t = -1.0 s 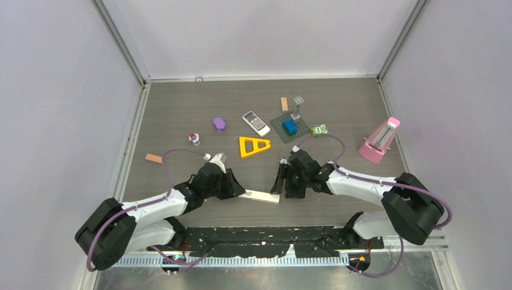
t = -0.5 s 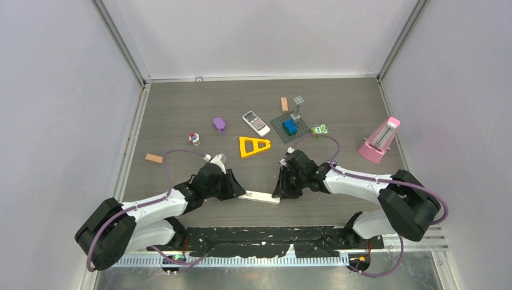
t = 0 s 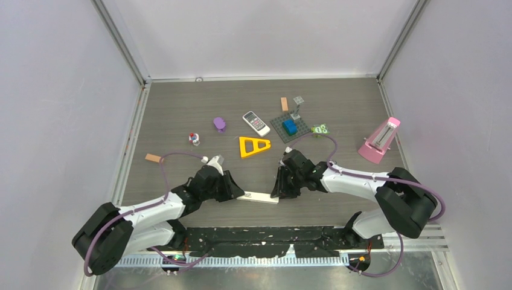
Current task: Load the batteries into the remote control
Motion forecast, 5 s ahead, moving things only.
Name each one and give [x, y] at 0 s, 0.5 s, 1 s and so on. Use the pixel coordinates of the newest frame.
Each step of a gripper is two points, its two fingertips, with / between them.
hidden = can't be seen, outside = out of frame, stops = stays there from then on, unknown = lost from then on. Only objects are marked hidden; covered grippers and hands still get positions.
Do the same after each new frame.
small round chip: [283, 162] [299, 163] [315, 163] [331, 164] stops
robot's left gripper: [238, 195]/[243, 194] [239, 194]/[244, 193] [240, 192]/[244, 191] [237, 193]/[241, 192] [236, 197]/[239, 196] [236, 197]/[239, 196] [238, 196]/[240, 195] [237, 194]/[240, 193] [226, 184]/[242, 182] [201, 176]/[225, 172] [191, 179]/[214, 174]
robot's right gripper: [272, 197]/[278, 198] [270, 198]/[278, 199] [267, 199]/[278, 200] [261, 197]/[277, 199] [265, 196]/[281, 197] [266, 196]/[277, 196] [267, 198]/[277, 199] [265, 198]/[277, 201] [258, 193]/[280, 193] [256, 203]/[267, 185] [259, 204]/[262, 195]

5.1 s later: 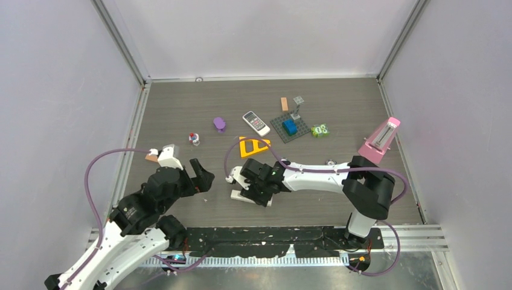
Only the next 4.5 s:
slim white remote control: [251, 198] [251, 188] [244, 183] [232, 179] [225, 174] stops
small round chip: [331, 164] hidden hidden hidden hidden hidden hidden hidden hidden [283, 162]
robot's left gripper: [191, 179]/[213, 174] [198, 187]/[218, 182] [204, 188]/[224, 184] [215, 182]/[230, 178] [217, 169]/[224, 168] [224, 165]/[225, 165] [214, 171]/[218, 168] [210, 169]/[216, 166] [216, 171]/[223, 167] [207, 173]/[228, 163]
robot's right gripper: [259, 203]/[261, 195] [255, 197]/[259, 190] [250, 191]/[256, 187] [236, 187]/[241, 185] [229, 182]/[232, 182] [229, 181]/[232, 182] [238, 179]/[252, 180] [268, 176]/[287, 176] [275, 178]/[295, 179] [286, 171]/[307, 172]

